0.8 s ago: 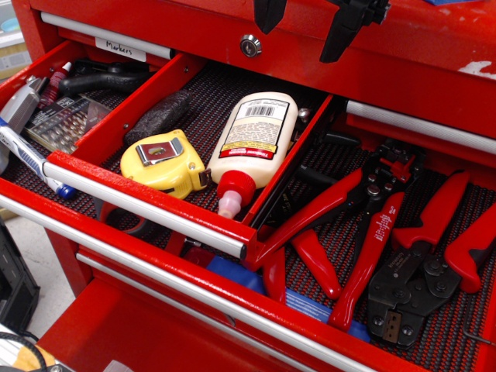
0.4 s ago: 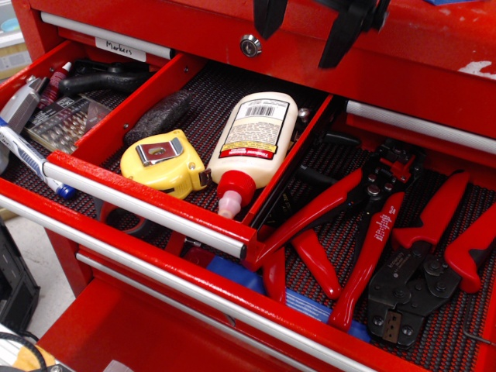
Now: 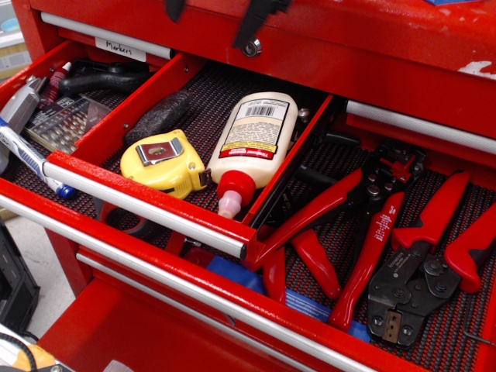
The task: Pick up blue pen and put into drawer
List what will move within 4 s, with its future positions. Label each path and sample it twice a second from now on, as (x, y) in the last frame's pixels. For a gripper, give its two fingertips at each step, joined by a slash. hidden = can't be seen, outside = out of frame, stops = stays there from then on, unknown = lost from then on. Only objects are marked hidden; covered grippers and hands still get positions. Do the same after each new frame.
blue and white pen: (30, 155) (30, 155) (30, 155) (30, 155) (28, 156) (25, 158) (11, 124) (30, 62) (147, 89)
black robot gripper: (174, 22)/(239, 48) (119, 54)/(179, 75) (65, 87)/(118, 101) (11, 119)/(58, 128) (3, 145)/(43, 145) (7, 170)/(39, 161) (3, 147)/(22, 143) (14, 76)/(48, 82) (125, 78)/(169, 83)

